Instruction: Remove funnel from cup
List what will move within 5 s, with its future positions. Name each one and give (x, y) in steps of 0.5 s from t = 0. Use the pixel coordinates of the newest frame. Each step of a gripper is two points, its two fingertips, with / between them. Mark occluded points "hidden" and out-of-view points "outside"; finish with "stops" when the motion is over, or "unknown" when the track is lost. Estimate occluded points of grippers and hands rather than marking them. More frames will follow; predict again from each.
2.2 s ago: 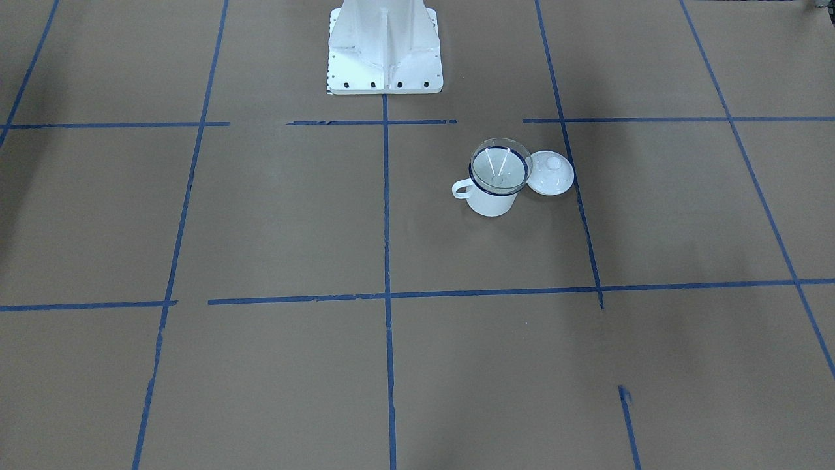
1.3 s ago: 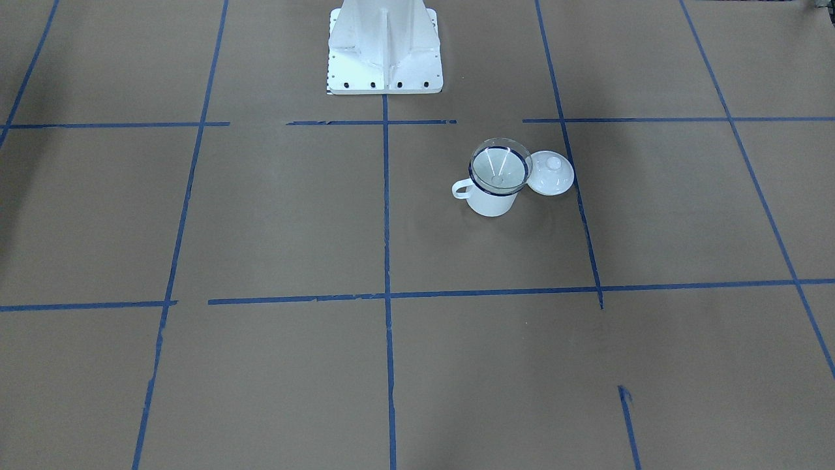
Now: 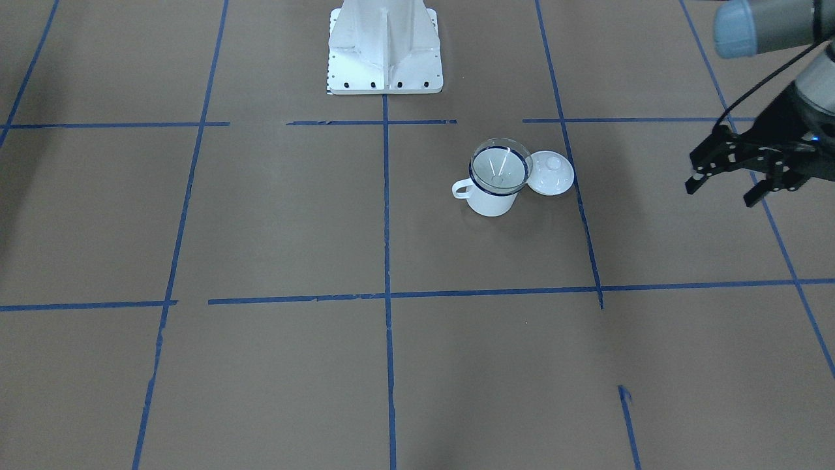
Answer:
clear plastic funnel: (500, 172) (500, 172) (500, 172) (500, 172) (502, 171) (505, 178) (514, 212) (523, 245) (545, 311) (554, 346) (553, 352)
robot's left gripper: (750, 203)/(695, 190) (594, 184)/(544, 183) (520, 165)/(474, 170) (498, 171)/(455, 178) (481, 174)/(469, 176) (480, 161)/(478, 161) (501, 146)/(499, 147) (512, 222)/(510, 223) (539, 324)/(539, 324) (559, 352)/(559, 353) (561, 350)/(559, 356)

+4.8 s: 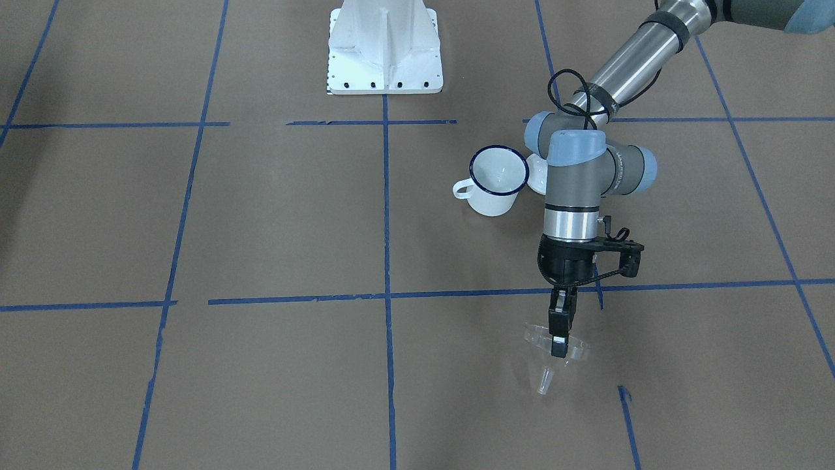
robot's left gripper: (560, 353)/(559, 355) (561, 343)/(554, 354) (583, 280)/(559, 286) (654, 186)/(617, 184) (647, 164)/(603, 163) (600, 165)/(557, 165) (585, 171)/(543, 171) (577, 168)/(536, 168) (573, 169)/(538, 169) (571, 169)/(539, 169) (562, 169)/(547, 169)

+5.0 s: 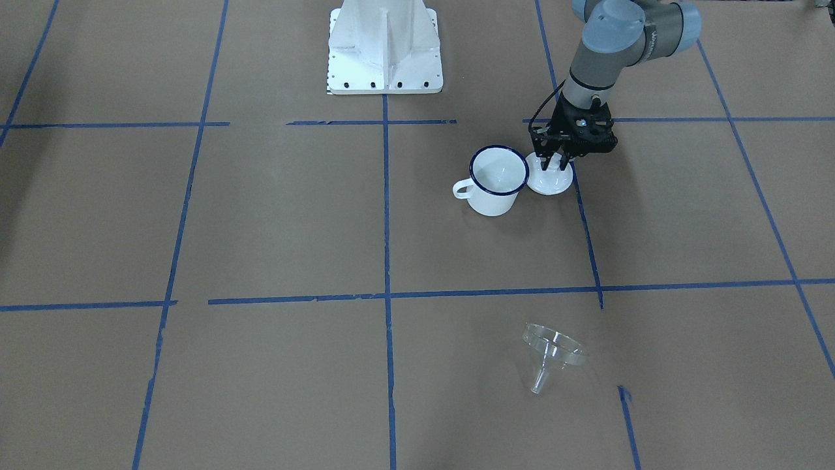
white round lid: (549, 174) (540, 170) (531, 167) (521, 163) (514, 164) (507, 164) (501, 165) stops
robot's left gripper: (562, 169)/(547, 169) (578, 153)/(562, 153) (578, 136)/(560, 136) (538, 156)/(520, 156) (527, 164)/(509, 164) (520, 163)/(502, 163) (516, 160)/(498, 160) (517, 161)/(500, 161) (517, 162)/(500, 162) (516, 162)/(499, 163) (523, 161)/(493, 162)

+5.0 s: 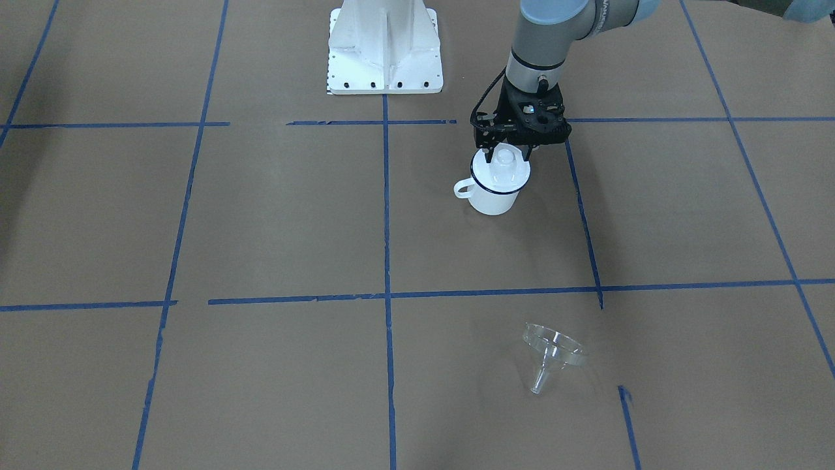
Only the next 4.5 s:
robot's left gripper: (524, 160)/(492, 161) (551, 157)/(502, 154) (683, 173)/(627, 163) outside/(794, 157) outside outside stops

